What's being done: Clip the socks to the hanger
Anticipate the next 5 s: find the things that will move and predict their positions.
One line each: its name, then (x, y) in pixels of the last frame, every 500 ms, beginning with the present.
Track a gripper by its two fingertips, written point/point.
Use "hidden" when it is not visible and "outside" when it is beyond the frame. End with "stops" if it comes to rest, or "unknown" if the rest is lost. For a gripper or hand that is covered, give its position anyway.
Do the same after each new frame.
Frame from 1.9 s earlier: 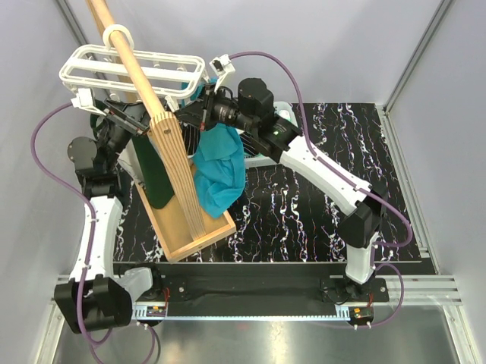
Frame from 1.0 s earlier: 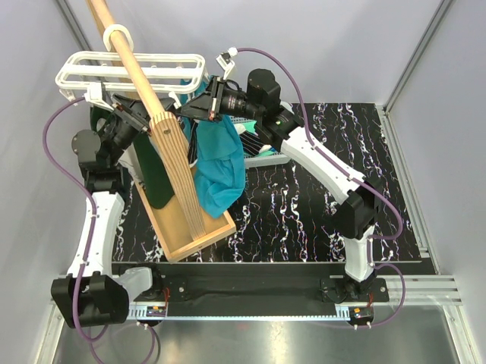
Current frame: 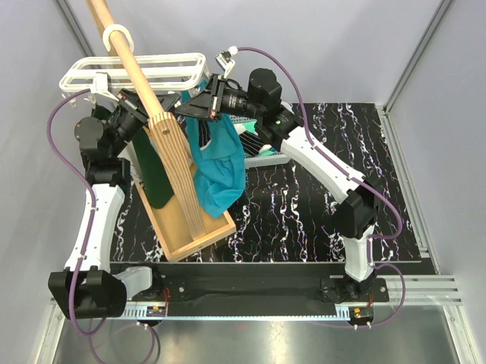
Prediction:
black striped sock: (200, 127) (199, 128) (199, 139) (197, 142) (197, 137) stops
black striped sock: (253, 141) (253, 141) (253, 141) (253, 141) (253, 140) (257, 137) (265, 131) (270, 132) (271, 137) stops
robot's left gripper: (177, 95)/(177, 94) (174, 97)/(175, 96) (173, 104)/(175, 103) (170, 107)/(172, 106) stops
robot's right gripper: (177, 111)/(178, 111) (210, 114)/(224, 114) (262, 96)/(273, 96) (251, 125)/(259, 123) (244, 139)/(256, 137) (253, 134)/(253, 134) (267, 113)/(267, 113) (268, 130)/(275, 130) (259, 128)/(277, 125) (251, 126)/(262, 120) (262, 132)/(264, 131)

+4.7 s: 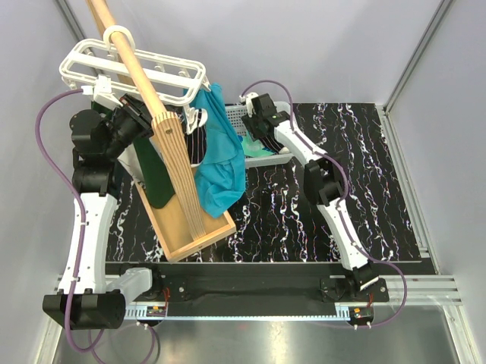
black striped sock: (272, 140) (272, 140) (272, 139) (272, 139) (272, 140) (271, 138) (252, 154) (231, 175) (205, 161) (196, 154) (191, 152)
robot's left gripper: (172, 108)/(174, 107) (173, 108)/(174, 106) (174, 108)/(175, 107) (174, 108)/(176, 107) (174, 109)/(176, 107) (175, 108)/(177, 107) (173, 110)/(175, 109) (174, 110)/(175, 109) (168, 114)/(169, 112) (165, 115)/(166, 112) (163, 115)/(164, 113)
robot's right gripper: (254, 136)/(264, 130) (263, 131)/(263, 130) (259, 123)/(263, 122) (257, 126)/(263, 123) (259, 131)/(260, 130) (264, 124)/(264, 124) (246, 141)/(246, 141) (222, 159)/(222, 159) (194, 145)/(194, 145) (178, 136)/(178, 136) (180, 135)/(180, 135)

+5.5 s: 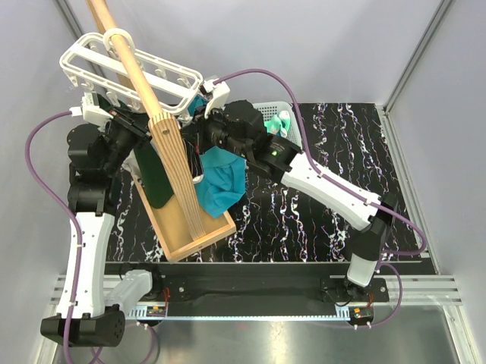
black striped sock: (191, 144) (193, 139) (193, 139) (195, 137) (197, 136) (200, 135) (204, 135) (213, 128) (208, 119) (199, 98) (204, 108)
black striped sock: (191, 153) (188, 153) (186, 150) (185, 149) (184, 146) (182, 144) (184, 142) (189, 132) (191, 127) (190, 114) (192, 117)
teal cloth: (219, 161) (219, 161) (219, 161) (219, 159) (219, 158) (218, 157) (218, 157) (217, 155) (216, 154) (207, 145) (206, 144)
robot's left gripper: (162, 115)/(163, 113) (164, 115)/(165, 113) (164, 114)/(165, 112) (167, 120)/(171, 111) (162, 132)/(171, 117) (130, 153)/(146, 140) (105, 170)/(126, 152) (101, 143)/(120, 126) (89, 141)/(108, 122) (94, 143)/(112, 123) (96, 147)/(114, 127)
robot's right gripper: (180, 131)/(180, 131) (178, 130)/(178, 130) (175, 129)/(175, 129) (174, 128)/(174, 128) (175, 128)/(180, 125) (183, 127)/(193, 123) (199, 126)/(209, 122) (213, 127)/(223, 123) (206, 104)/(214, 101) (193, 79)/(201, 77) (210, 102)/(230, 101)

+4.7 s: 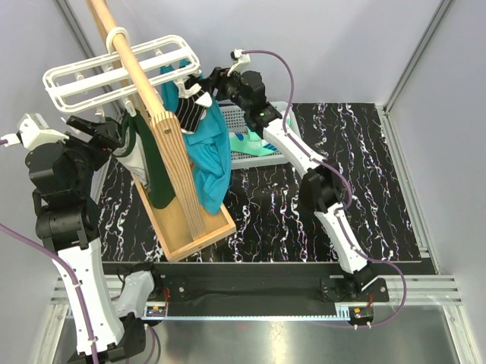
black striped sock: (196, 93) (209, 117) (211, 131) (206, 127) (206, 114) (210, 110) (209, 113) (208, 113) (205, 112) stops
black striped sock: (191, 110) (192, 121) (191, 129) (189, 128) (189, 120) (194, 120) (194, 123) (191, 121) (188, 121) stops
teal cloth: (205, 143) (207, 146) (207, 148) (203, 143) (193, 129) (185, 114) (190, 114) stops
robot's left gripper: (94, 143)/(112, 123) (97, 148)/(115, 128) (99, 148)/(117, 129) (102, 146)/(119, 128) (103, 142)/(119, 124) (112, 133)/(125, 120) (116, 132)/(128, 120) (126, 133)/(138, 122) (125, 134)/(136, 123) (126, 132)/(137, 121) (128, 131)/(139, 120)
robot's right gripper: (196, 83)/(209, 81) (228, 120)/(248, 118) (223, 184)/(239, 183) (219, 183)/(219, 183) (185, 120)/(185, 120) (208, 129)/(224, 129) (236, 127)/(258, 125) (213, 150)/(214, 150) (171, 120)/(175, 117) (160, 114)/(164, 110) (154, 111)/(163, 104)

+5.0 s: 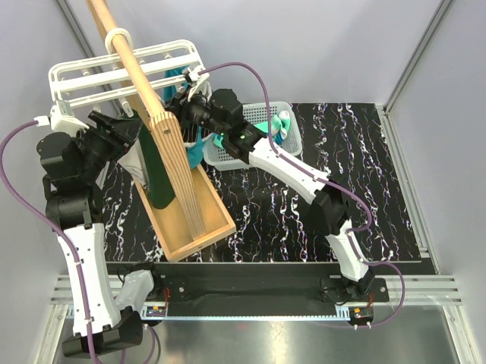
black striped sock: (204, 112) (204, 112) (204, 113) (204, 111) (213, 119) (209, 115) (206, 115) (210, 120) (208, 129) stops
teal cloth: (190, 117) (190, 117) (190, 118) (191, 119) (193, 119) (197, 121) (197, 121) (200, 120) (206, 121) stops
robot's left gripper: (128, 131)/(139, 120) (130, 131)/(140, 120) (133, 130)/(143, 120) (140, 121)/(150, 111) (153, 106)/(163, 95) (159, 100)/(170, 91) (159, 96)/(160, 95) (159, 96)/(159, 96) (155, 100)/(156, 99) stops
robot's right gripper: (154, 111)/(163, 104) (150, 106)/(158, 99) (153, 104)/(155, 103) (158, 108)/(160, 106) (164, 111)/(167, 109) (165, 111)/(167, 109) (164, 115)/(174, 107) (240, 117)/(252, 113) (248, 103)/(256, 101) (251, 131)/(262, 127) (254, 129)/(256, 129)

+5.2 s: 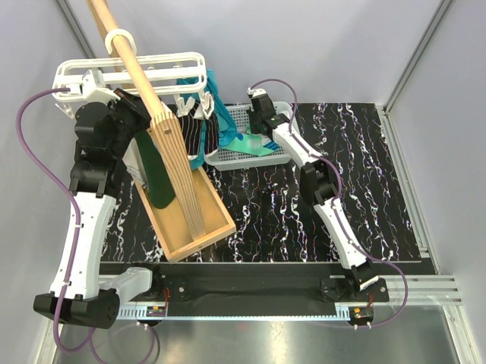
white clip hanger: (130, 77) (130, 79) (131, 81) (132, 83) (133, 85) (133, 85) (132, 87) (133, 86) (133, 81) stops
mint green patterned sock: (265, 136) (267, 125) (237, 165) (204, 160) (194, 148) (189, 144) (191, 149) (187, 150) (185, 150) (187, 150) (170, 151)
teal cloth: (207, 123) (210, 123) (210, 124) (210, 124) (212, 128) (212, 130) (212, 132) (210, 130) (209, 130) (210, 129) (209, 126)
robot's left gripper: (156, 100)/(157, 99) (155, 102)/(156, 101) (157, 105)/(158, 105) (158, 107)/(158, 106) (156, 111)/(157, 110) (154, 111)/(155, 110) (149, 114)/(150, 113) (153, 112)/(153, 111) (148, 125)/(160, 113) (91, 152)/(112, 138) (51, 140)/(79, 121)
robot's right gripper: (255, 128)/(255, 128) (266, 107)/(266, 107) (236, 150)/(236, 150) (198, 140)/(198, 140) (188, 124)/(188, 124) (181, 120)/(181, 120) (182, 126)/(182, 126) (176, 127)/(176, 127) (172, 132)/(172, 132) (175, 126)/(177, 126) (180, 140)/(192, 139)

